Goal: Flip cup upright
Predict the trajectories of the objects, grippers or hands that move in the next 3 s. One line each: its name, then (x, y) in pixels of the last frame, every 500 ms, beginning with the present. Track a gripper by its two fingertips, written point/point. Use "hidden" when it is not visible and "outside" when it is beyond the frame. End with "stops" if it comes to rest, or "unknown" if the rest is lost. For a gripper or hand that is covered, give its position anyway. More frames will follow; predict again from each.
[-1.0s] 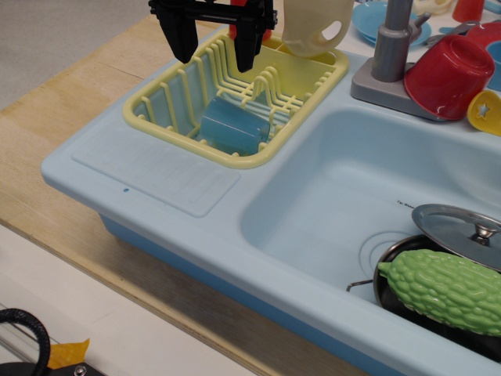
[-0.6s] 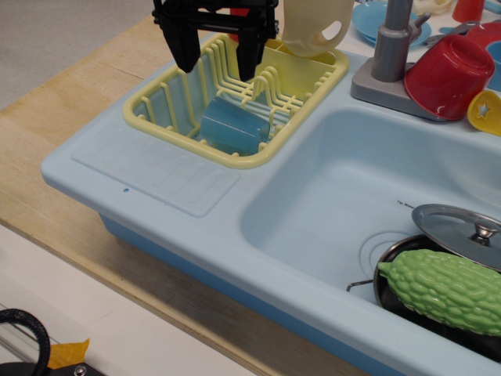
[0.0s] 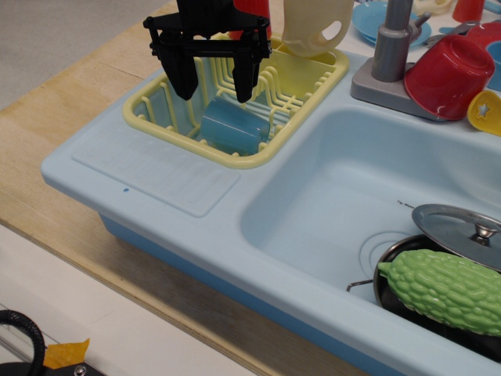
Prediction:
blue plastic cup: (234, 127) (234, 127) (234, 127) (237, 124) (247, 120) (246, 115) (245, 110)
black robot gripper: (187, 99)/(243, 103) (192, 108)/(246, 110) (200, 114)/(252, 114) (213, 113)/(251, 113) (236, 108)/(258, 110) (245, 108)/(261, 111) (253, 107)/(265, 113)

